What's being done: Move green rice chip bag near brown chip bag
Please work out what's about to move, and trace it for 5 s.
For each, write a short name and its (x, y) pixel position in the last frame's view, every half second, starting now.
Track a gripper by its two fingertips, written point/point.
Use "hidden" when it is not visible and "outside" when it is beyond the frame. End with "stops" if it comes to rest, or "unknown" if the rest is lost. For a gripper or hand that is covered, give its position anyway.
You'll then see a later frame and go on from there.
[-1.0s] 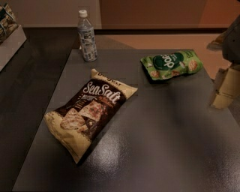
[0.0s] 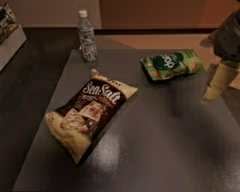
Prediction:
robot gripper with tan fingers: (205, 101)/(201, 44) (199, 93)/(196, 40) (193, 84)/(192, 37) (189, 79)/(189, 37) (188, 81)/(187, 41) (186, 83)/(184, 46) (183, 81)/(181, 48) (181, 78)/(179, 53) (181, 73)/(179, 60) (181, 71)/(179, 60) (175, 72)/(173, 62)

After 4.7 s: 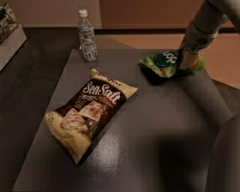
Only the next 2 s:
green rice chip bag: (173, 63) (164, 66) (155, 70) (145, 73) (138, 76)
robot gripper with tan fingers: (181, 70)/(179, 60) (172, 73)/(170, 63) (163, 76)/(161, 66) (155, 80)/(153, 70) (148, 84)/(146, 73)

